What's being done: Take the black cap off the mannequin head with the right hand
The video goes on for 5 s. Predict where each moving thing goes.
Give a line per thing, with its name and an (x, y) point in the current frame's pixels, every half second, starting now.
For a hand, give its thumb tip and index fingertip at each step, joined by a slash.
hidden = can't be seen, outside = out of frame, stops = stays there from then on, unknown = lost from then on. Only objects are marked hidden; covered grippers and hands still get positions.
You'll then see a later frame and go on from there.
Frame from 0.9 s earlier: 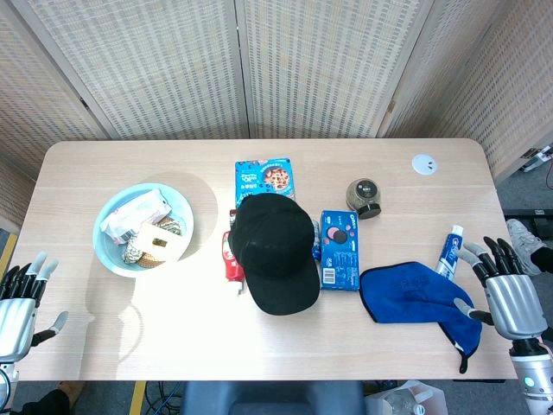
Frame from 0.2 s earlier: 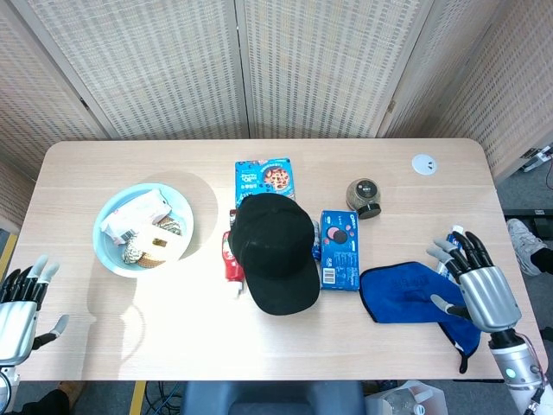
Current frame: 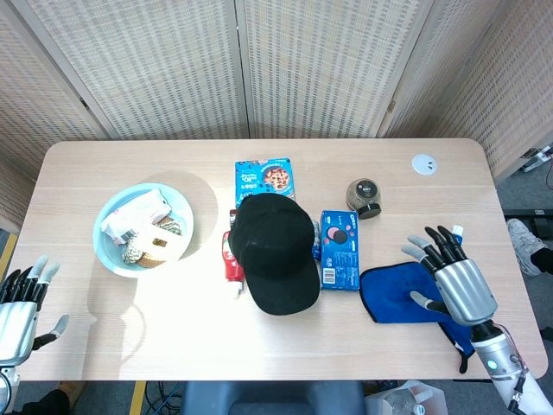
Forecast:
black cap: (274, 252) (274, 252) (274, 252) (274, 252) (275, 251) (274, 251) (273, 249) (270, 250) (266, 252) (265, 241) (260, 225)
right robot hand: (411, 294)/(402, 249) (356, 294)/(340, 259) (337, 304)/(317, 273) (323, 307)/(303, 279) (304, 303)/(283, 281) (300, 300)/(282, 282) (299, 297)/(296, 292) (300, 296)/(298, 294) (297, 297)/(296, 297) (298, 286)/(297, 284) (296, 273)/(294, 269)

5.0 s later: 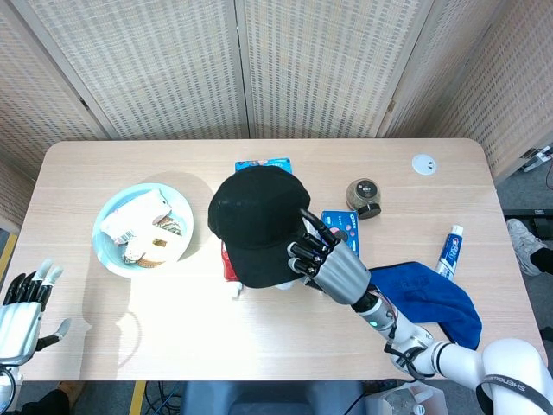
black cap: (260, 225) (273, 195) (334, 188) (345, 197) (341, 208) (340, 217) (341, 226) (343, 236) (347, 243) stops
right robot hand: (296, 273)/(294, 269) (311, 253)/(313, 247) (362, 243)/(365, 239) (368, 243)/(370, 240) (361, 249)/(363, 244) (359, 256)/(359, 246) (362, 271)/(351, 239) (366, 282)/(347, 238) (383, 282)/(369, 237) (427, 285)/(420, 239) (461, 301)/(458, 251)

